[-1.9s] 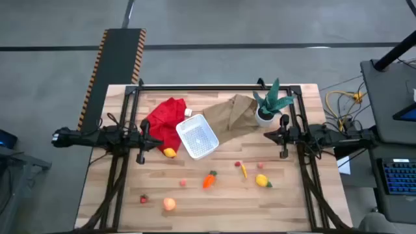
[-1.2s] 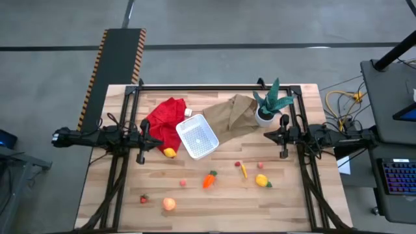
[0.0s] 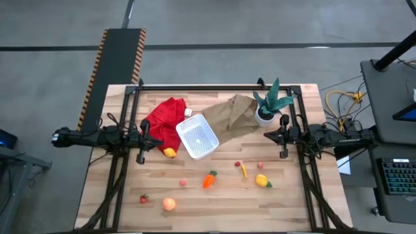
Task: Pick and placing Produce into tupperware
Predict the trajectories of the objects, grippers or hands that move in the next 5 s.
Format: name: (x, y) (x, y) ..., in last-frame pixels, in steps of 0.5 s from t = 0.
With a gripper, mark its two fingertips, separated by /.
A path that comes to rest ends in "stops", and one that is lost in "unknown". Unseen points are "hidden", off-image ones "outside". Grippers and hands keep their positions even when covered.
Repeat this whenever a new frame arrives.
robot's left gripper: (163, 143)/(163, 143) (163, 143)/(163, 143) (163, 142)/(163, 142) (163, 142)/(163, 142) (161, 133)/(161, 133) (153, 116)/(155, 121) (148, 113)/(151, 118) stops
robot's right gripper: (263, 134)/(263, 134) (263, 134)/(263, 134) (263, 134)/(263, 134) (263, 134)/(263, 134) (268, 128)/(268, 128) (254, 130)/(254, 124) (255, 135)/(259, 132) (259, 158)/(267, 153) (256, 163)/(264, 159) (256, 166)/(265, 163) (258, 166)/(265, 163)

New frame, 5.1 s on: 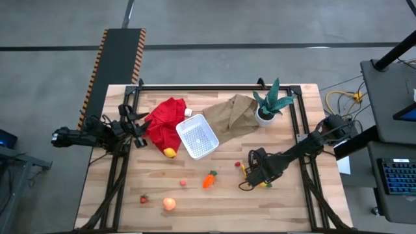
robot's right gripper: (258, 166)/(264, 163) (259, 165)/(260, 164) (229, 152)/(230, 151) (214, 140)/(215, 139) (211, 140)/(212, 139) (211, 141)/(214, 137) (222, 153)/(225, 148) (234, 169)/(238, 159) (236, 167)/(239, 157) (235, 170)/(238, 160) (236, 166)/(239, 159)

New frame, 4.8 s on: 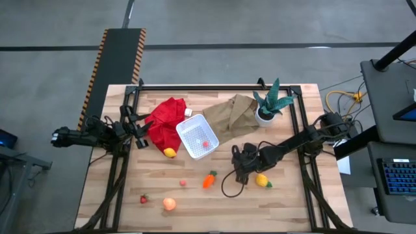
robot's right gripper: (236, 168)/(238, 160) (237, 165)/(238, 160) (237, 165)/(238, 161) (222, 163)/(223, 160) (211, 144)/(212, 141) (209, 143)/(210, 140) (212, 144)/(213, 140) (216, 143)/(218, 138) (233, 155)/(236, 153) (239, 169)/(246, 163) (239, 173)/(247, 167)

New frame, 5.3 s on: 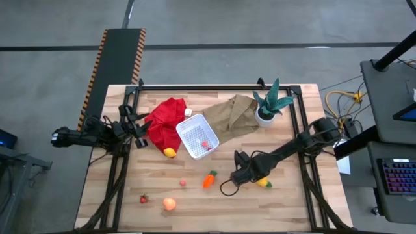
robot's right gripper: (241, 173)/(248, 167) (242, 172)/(246, 168) (243, 171)/(244, 170) (241, 171)/(241, 171) (215, 153)/(215, 153) (209, 140)/(209, 140) (208, 141)/(209, 140) (213, 152)/(215, 148) (241, 185)/(243, 178) (261, 186)/(269, 174) (259, 185)/(265, 172)

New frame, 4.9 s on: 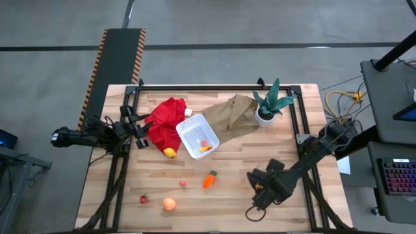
small pink toy peach: (204, 143) (204, 143) (204, 143) (204, 143) (204, 143) (204, 143) (204, 143) (204, 143) (200, 145) (194, 147) (192, 150)
yellow toy pineapple: (263, 181) (263, 181) (263, 181) hidden hidden (233, 165) (216, 148) (212, 140) (208, 136) (204, 134) (203, 134)
robot's right gripper: (260, 186)/(267, 173) (260, 184)/(266, 172) (259, 185)/(264, 173) (260, 182)/(263, 174) (255, 183)/(258, 177) (226, 167)/(230, 161) (210, 147)/(215, 141) (205, 140)/(210, 134) (203, 140)/(208, 133) (202, 140)/(209, 131) (202, 149)/(208, 138)

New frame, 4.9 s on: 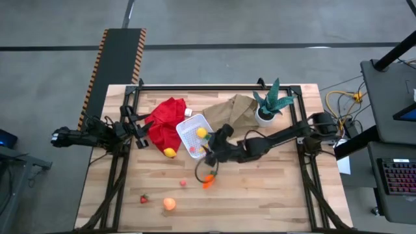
robot's right gripper: (202, 145)/(208, 134) (204, 162)/(208, 148) (204, 168)/(208, 151) (204, 168)/(208, 151) (205, 169)/(208, 151) (205, 168)/(208, 150) (209, 183)/(206, 165) (214, 188)/(208, 172) (210, 189)/(203, 175) stops

